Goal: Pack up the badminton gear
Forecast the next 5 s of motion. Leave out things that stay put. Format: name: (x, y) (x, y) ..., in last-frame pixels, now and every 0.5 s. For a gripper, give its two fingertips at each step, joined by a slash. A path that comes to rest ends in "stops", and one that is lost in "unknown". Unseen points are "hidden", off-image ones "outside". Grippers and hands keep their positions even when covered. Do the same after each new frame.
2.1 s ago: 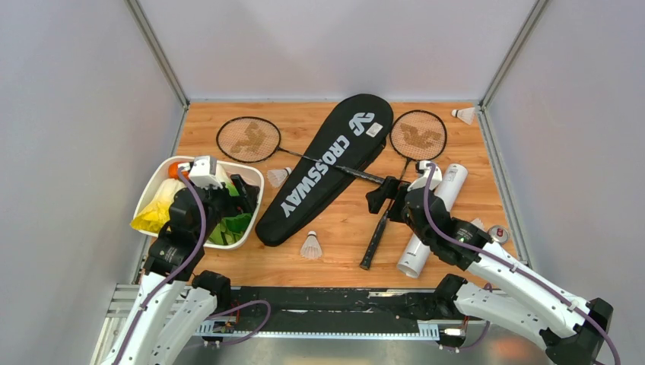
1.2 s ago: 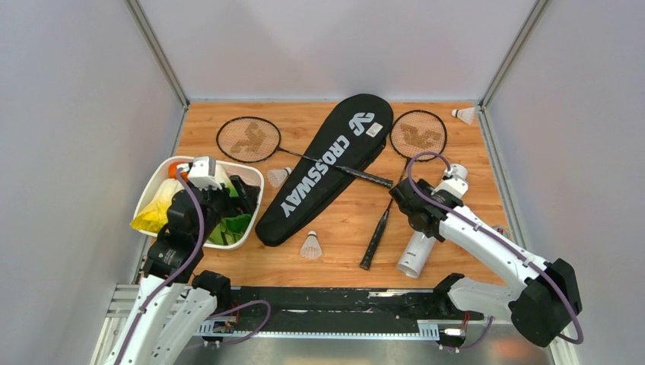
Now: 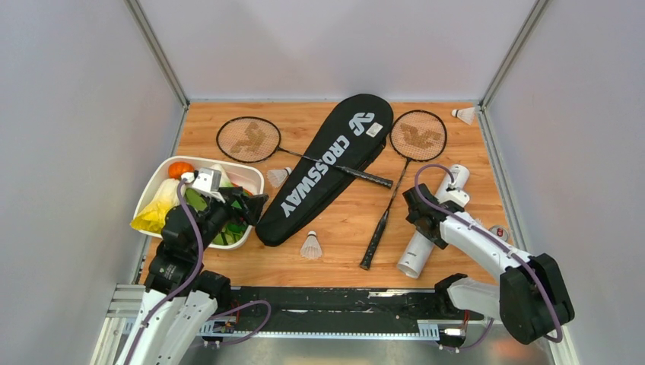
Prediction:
white shuttlecock tube: (432, 221) (432, 214) (399, 183) (361, 192) (341, 209) (336, 211) (331, 211) (318, 199) (309, 196) (306, 199) (304, 198)
translucent round tube lid: (408, 271) (411, 259) (418, 238) (410, 244) (402, 250) (400, 244) (400, 227) (375, 188) (360, 178) (357, 179) (360, 174)
robot's left gripper: (244, 188)/(267, 194) (249, 186)/(271, 196) (267, 162)/(286, 190) (326, 186)/(324, 216) (335, 190)/(328, 218) (336, 196)/(329, 220) (324, 197)/(324, 221) (292, 188)/(305, 211) (289, 194)/(301, 216) stops
robot's right gripper: (419, 222)/(440, 238) (420, 214)/(438, 226) (391, 187)/(411, 191) (358, 203)/(373, 199) (343, 220)/(356, 213) (339, 224)/(352, 217) (346, 199)/(368, 188) (385, 172)/(400, 165) (360, 178)/(371, 174) (358, 176)/(362, 175) (358, 176)/(358, 176)

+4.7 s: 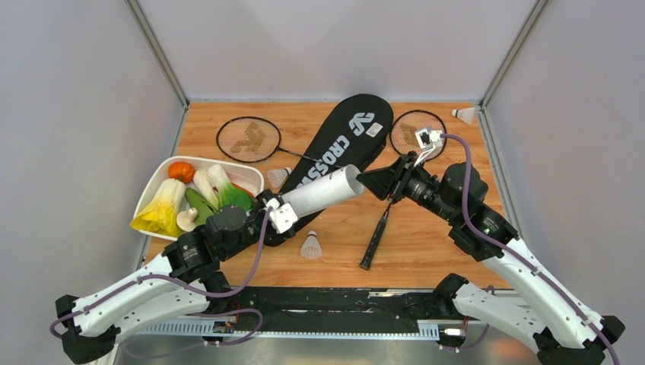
white shuttlecock tube: (303, 200) (304, 196) (296, 193) (290, 193) (287, 194) stops
translucent round tube lid: (355, 179) (364, 170) (382, 157) (407, 182) (421, 207) stops
robot's left gripper: (284, 195)/(297, 217) (285, 193)/(299, 215) (274, 192)/(289, 213) (268, 190)/(285, 210) (267, 191)/(284, 211) stops
robot's right gripper: (357, 177)/(361, 175) (366, 171)/(366, 171) (394, 149)/(394, 149) (425, 187)/(425, 187) (429, 208)/(432, 210) (429, 172)/(446, 181) (452, 123)/(471, 137) (457, 102)/(474, 119) (459, 102)/(476, 119) (465, 96)/(482, 111) (467, 105)/(471, 109)

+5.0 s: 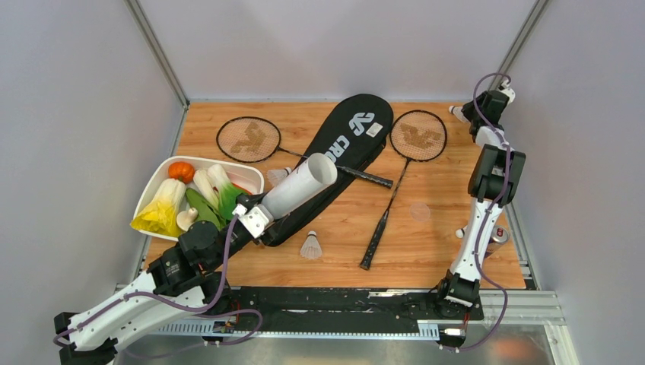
white shuttlecock tube: (285, 195) (288, 193) (290, 192) (290, 192) (306, 197) (307, 199) (305, 203) (296, 196) (275, 186) (263, 181) (262, 179)
white shuttlecock: (461, 113) (458, 104) (428, 100) (388, 119) (373, 158) hidden hidden hidden hidden hidden hidden
robot's left gripper: (271, 193)/(288, 214) (270, 193)/(288, 213) (272, 193)/(289, 212) (272, 194)/(289, 213) (286, 196)/(299, 217) (290, 198)/(302, 219) (289, 199)/(301, 221) (278, 195)/(293, 215) (254, 185)/(275, 202) (245, 182)/(268, 196) (244, 182)/(267, 196)
robot's right gripper: (467, 106)/(470, 109) (469, 106)/(469, 106) (431, 90)/(431, 90) (398, 118)/(398, 118) (382, 157)/(382, 157) (360, 177)/(360, 177) (337, 187)/(337, 187) (353, 188)/(361, 173) (341, 216)/(355, 205) (317, 252)/(330, 234) (316, 256)/(326, 242)

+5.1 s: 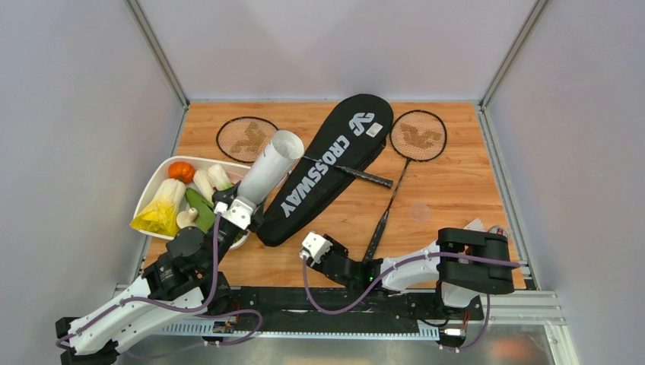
white shuttlecock tube: (262, 178) (262, 178) (275, 181) (292, 192) (285, 202) (286, 206) (288, 206) (289, 206) (288, 206) (288, 208) (286, 199)
white shuttlecock: (311, 246) hidden (353, 167) (358, 160) (346, 187) (343, 195) (341, 192) (341, 192) hidden hidden hidden
robot's left gripper: (244, 182)/(267, 196) (244, 182)/(267, 196) (253, 184)/(274, 199) (268, 191)/(285, 210) (270, 193)/(286, 214) (276, 196)/(289, 218) (277, 197)/(290, 218) (277, 197)/(290, 218) (277, 198)/(289, 220) (277, 199)/(289, 221) (269, 194)/(284, 214)
robot's right gripper: (315, 253)/(323, 242) (319, 238)/(319, 238) (357, 169)/(357, 169) (366, 156)/(366, 156) (356, 184)/(356, 184) (346, 189)/(346, 189) (342, 189)/(345, 182) (349, 188)/(359, 175) (335, 195)/(343, 184) (327, 196)/(333, 188) (348, 180)/(362, 170)

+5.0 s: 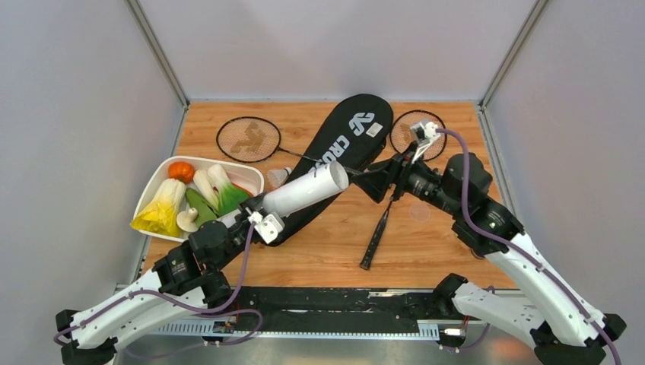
white shuttlecock tube: (286, 199) (281, 191) (270, 187) (269, 186) (271, 186) (271, 186) (271, 186) (273, 186) (280, 187) stops
robot's left gripper: (268, 193)/(283, 213) (258, 190)/(276, 208) (248, 189)/(268, 205) (250, 189)/(271, 205) (252, 189)/(272, 205) (252, 189)/(272, 205) (252, 189)/(272, 205) (253, 189)/(273, 205) (260, 191)/(278, 209) stops
robot's right gripper: (351, 177)/(366, 167) (399, 175)/(419, 178) (444, 195)/(460, 199) (454, 200)/(477, 210) (465, 205)/(490, 219) (467, 211)/(485, 222) (474, 211)/(474, 211) (473, 192)/(487, 201) (462, 201)/(484, 216) (460, 215)/(472, 223) (468, 212)/(468, 212)

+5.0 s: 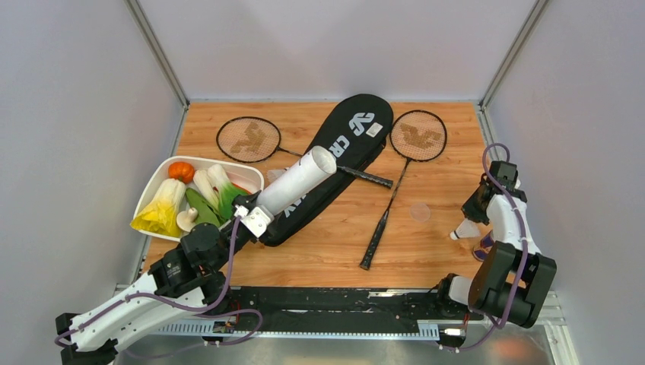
white shuttlecock tube: (284, 189) (282, 188) (284, 189) (288, 190) (288, 189) (286, 188) (289, 192) (291, 195) (291, 197) (291, 198) (292, 204)
white shuttlecock: (466, 230) (464, 174) (391, 135) (354, 133) (343, 140) (348, 149) (355, 147) (346, 153) (336, 165) (330, 172) (331, 182)
robot's left gripper: (264, 192)/(282, 210) (263, 191)/(281, 209) (266, 195)/(284, 214) (273, 196)/(289, 215) (273, 195)/(289, 214) (270, 193)/(287, 212) (274, 194)/(290, 214) (275, 195)/(291, 216) (278, 197)/(293, 218) stops
robot's right gripper: (467, 216)/(467, 216) (472, 163)/(472, 163) (399, 118)/(399, 118) (370, 112)/(370, 112) (330, 141)/(330, 141) (341, 148)/(341, 148) (341, 144)/(341, 144) (351, 140)/(351, 140) (331, 163)/(331, 163) (340, 161)/(348, 155) (341, 162)/(360, 152)

